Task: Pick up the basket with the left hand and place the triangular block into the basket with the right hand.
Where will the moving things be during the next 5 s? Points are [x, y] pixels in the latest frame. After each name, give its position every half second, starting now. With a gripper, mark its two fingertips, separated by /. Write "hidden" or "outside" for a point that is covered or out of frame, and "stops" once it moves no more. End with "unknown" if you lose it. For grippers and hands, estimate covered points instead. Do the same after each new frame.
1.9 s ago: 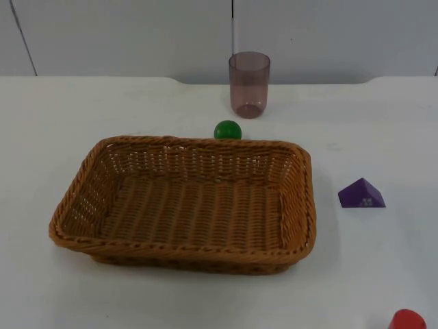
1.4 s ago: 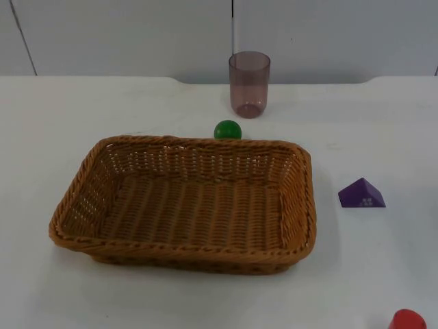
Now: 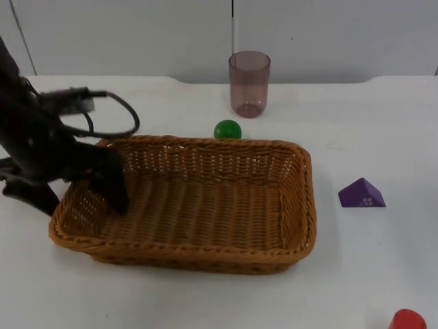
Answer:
brown wicker basket: [186, 204] [167, 190] [147, 177] [133, 173] [126, 181] [119, 189] stops
purple triangular block: [362, 195] [362, 195] [362, 195] [362, 195] [362, 195] [362, 195] [368, 178] [376, 157] [383, 136] [323, 92] [245, 42]
left gripper: [123, 211]/[55, 214] [81, 200]/[34, 202] [40, 189]/[13, 191] [13, 187]/[0, 189] [8, 200]/[0, 201] [3, 213]/[0, 214] stops
right gripper: outside outside outside outside outside [437, 171]/[429, 141] [426, 165]/[419, 137] [410, 157]/[407, 133] [395, 149]/[395, 128] [330, 111]/[334, 91] [253, 66]/[261, 45]

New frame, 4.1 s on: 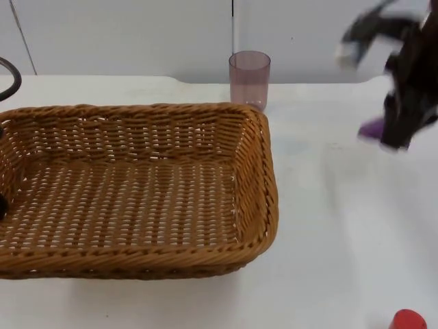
brown wicker basket: [118, 191] [118, 191] [118, 191] [118, 192] [118, 192] [122, 196] [128, 204] [135, 211] stops
purple triangular block: [385, 132] [307, 82] [220, 70] [173, 169] [174, 197] [177, 201] [182, 209] [187, 217] stops
left gripper: [2, 216]/[0, 217] [2, 216]/[0, 217] [2, 216]/[0, 217] [2, 216]/[0, 217] [2, 216]/[0, 217] [17, 217]/[1, 218] [41, 218]/[2, 219] [66, 219]/[3, 221] [34, 133]/[0, 136] outside outside
right gripper: [391, 147]/[393, 127] [314, 102]/[319, 82] [225, 94]/[235, 74] [165, 189]/[189, 169] outside outside outside outside outside outside outside

